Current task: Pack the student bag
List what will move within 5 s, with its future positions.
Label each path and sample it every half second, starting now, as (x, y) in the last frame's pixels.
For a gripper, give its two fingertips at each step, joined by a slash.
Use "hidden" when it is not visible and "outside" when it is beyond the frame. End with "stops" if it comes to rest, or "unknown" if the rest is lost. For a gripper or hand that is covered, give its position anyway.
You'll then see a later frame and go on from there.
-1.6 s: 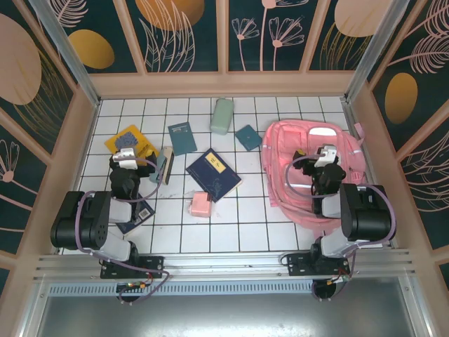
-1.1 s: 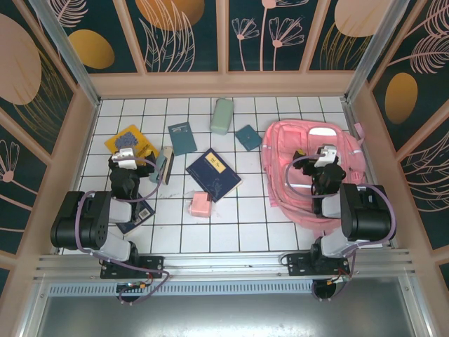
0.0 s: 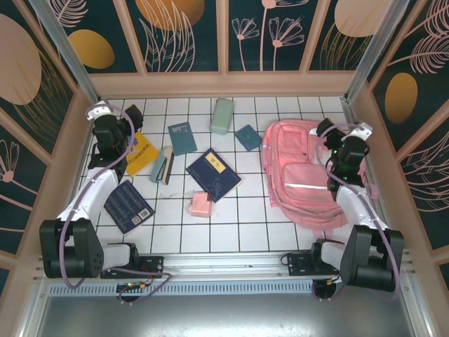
pink backpack: (314, 174) (299, 168) (285, 161) (269, 152) (266, 150) (268, 148) (262, 146) (257, 145) stops
navy notebook with yellow label: (213, 175) (210, 174) (207, 172) (192, 169) (187, 168) (185, 168) (181, 166) (177, 164) stops
mint green pencil case: (222, 116) (219, 116) (216, 116) (210, 112) (208, 112) (208, 112) (207, 109) stops
small teal wallet: (248, 138) (241, 135) (233, 132) (219, 127) (215, 126) (215, 126) (215, 123) stops
teal booklet: (182, 138) (182, 138) (182, 138) (177, 134) stops
light blue stapler: (162, 166) (162, 166) (162, 166) hidden (154, 163) (154, 163) hidden hidden (139, 173) stops
robot's left gripper: (108, 122)/(130, 109) (129, 139)/(148, 125) (141, 143)/(161, 131) (162, 144)/(181, 136) (209, 161)/(224, 157) (224, 170)/(226, 169) (210, 153)/(210, 153) (202, 142)/(210, 141) (216, 158)/(227, 156) (223, 165)/(233, 163) (223, 166)/(234, 165)
robot's right gripper: (329, 120)/(348, 134) (298, 156)/(316, 171) (258, 158)/(277, 169) (231, 140)/(250, 150) (273, 143)/(294, 153) (287, 155)/(299, 160) (266, 168)/(276, 172) (262, 169)/(274, 173) (277, 185)/(287, 188) (279, 187)/(288, 190) (280, 186)/(289, 187)

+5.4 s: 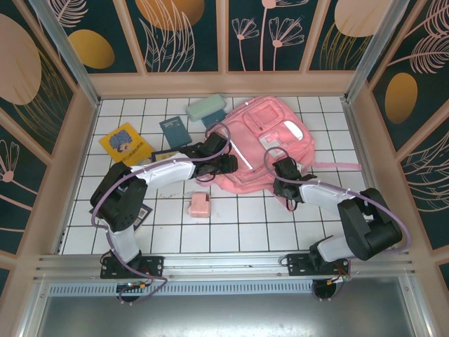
pink backpack: (257, 145) (258, 144) (261, 144) (259, 143) (258, 143) (257, 142) (258, 141) (260, 139) (260, 138) (262, 138) (266, 138)
robot's left gripper: (223, 166)/(234, 165) (224, 168)/(233, 167) (229, 167)/(235, 166) (223, 163)/(232, 161) (226, 173)/(234, 173) (235, 188)/(241, 189) (239, 185)/(246, 187) (245, 183)/(246, 183) (244, 183)/(244, 183) (244, 183)/(244, 183) (221, 166)/(221, 166)
robot's right gripper: (280, 187)/(288, 188) (284, 187)/(284, 187) (261, 186)/(261, 186) (243, 185)/(246, 186) (251, 177)/(258, 179) (258, 180)/(265, 183) (259, 181)/(265, 185) (260, 183)/(266, 186) (261, 173)/(270, 185) (265, 176)/(266, 177) (278, 173)/(279, 173)

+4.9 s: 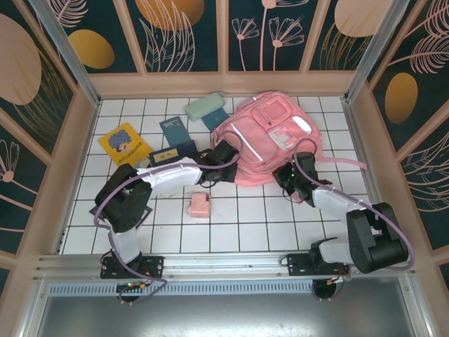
pink backpack: (267, 138) (266, 138) (265, 138) (264, 138) (264, 138) (265, 138) (268, 139) (270, 142) (271, 146) stops
robot's left gripper: (228, 172)/(228, 172) (214, 154)/(214, 154) (239, 175)/(239, 175) (250, 179)/(250, 179) (250, 179)/(250, 179) (239, 177)/(240, 177) (219, 151)/(219, 151) (216, 134)/(216, 134) (206, 127)/(206, 127) (204, 128)/(216, 126) (221, 126)/(233, 124)
robot's right gripper: (276, 173)/(276, 174) (287, 169)/(287, 169) (290, 147)/(297, 153) (278, 165)/(290, 175) (263, 178)/(270, 191) (271, 182)/(272, 183) (281, 180)/(282, 181) (287, 182)/(287, 182) (289, 190)/(290, 191) stops

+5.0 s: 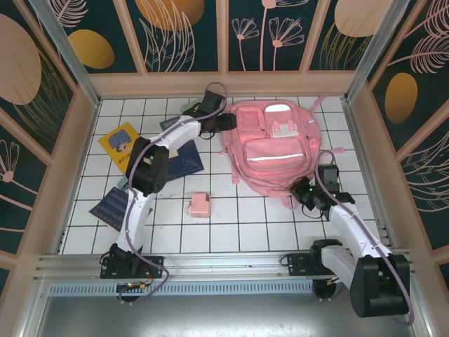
navy notebook with yellow label: (177, 161) (177, 161) (177, 161) (177, 161) (180, 164) (182, 167) (185, 170) (185, 169) (185, 167) (188, 163) (198, 149)
robot's left gripper: (219, 125)/(232, 123) (235, 122)/(244, 121) (239, 117)/(252, 115) (200, 110)/(218, 106) (161, 141)/(176, 135) (164, 154)/(177, 148) (167, 171)/(179, 162) (171, 177)/(182, 169) (171, 177)/(182, 169) (171, 177)/(183, 169) (174, 158)/(187, 148)
robot's right gripper: (292, 189)/(292, 190) (269, 196)/(270, 196) (243, 187)/(245, 189) (232, 181)/(246, 187) (209, 168)/(224, 172) (198, 172)/(207, 173) (196, 166)/(206, 168) (199, 166)/(210, 169) (193, 164)/(199, 168) (195, 167)/(196, 167) (204, 151)/(206, 152)

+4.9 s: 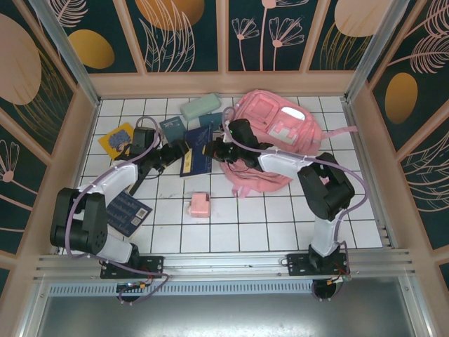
pink backpack: (271, 140) (271, 140) (270, 140) (270, 140) (270, 140) (270, 140) (269, 140) (269, 140) (269, 140) (262, 142) (259, 142)
navy notebook with yellow label: (196, 151) (204, 140) (204, 136) (203, 132) (202, 132) (201, 133) (199, 133) (197, 132) (196, 134) (194, 141) (196, 142)
robot's left gripper: (172, 160)/(186, 150) (182, 149)/(192, 138) (190, 146)/(196, 136) (193, 135)/(193, 133) (192, 134)/(192, 133) (188, 132)/(188, 131) (188, 133)/(188, 133) (187, 133)/(187, 132) (185, 134)/(185, 133) (183, 142)/(183, 141) (184, 145)/(185, 145)
robot's right gripper: (204, 152)/(205, 152) (212, 143)/(213, 144) (213, 135)/(214, 136) (213, 133)/(213, 134) (222, 136)/(227, 140) (248, 149)/(259, 148) (251, 157)/(264, 153) (249, 164)/(260, 159) (253, 160)/(254, 160) (242, 141)/(242, 141) (246, 125)/(246, 125)

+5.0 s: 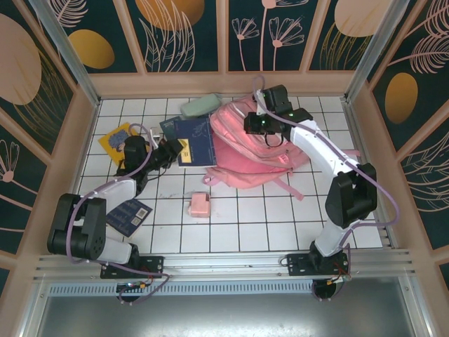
pink backpack: (259, 143) (263, 139) (265, 138) (268, 137) (270, 137) (272, 137) (274, 142) (277, 145) stops
navy notebook with yellow label: (196, 143) (221, 130) hidden hidden hidden hidden hidden hidden hidden hidden hidden
robot's left gripper: (184, 146)/(185, 145) (210, 134)/(210, 133) (206, 140)/(206, 139) (245, 131)/(246, 130) (273, 130)/(274, 129) (258, 142)/(269, 134) (227, 141)/(240, 133) (192, 137)/(207, 128) (149, 142)/(164, 130) (138, 150)/(152, 138) (151, 148)/(163, 138)
robot's right gripper: (246, 125)/(246, 125) (250, 115)/(251, 115) (257, 110)/(257, 110) (256, 110)/(257, 110) (259, 109)/(259, 110) (263, 112)/(264, 112) (266, 123)/(266, 123) (261, 136)/(261, 136) (248, 131)/(259, 136) (230, 128)/(248, 133) (220, 133)/(239, 137)

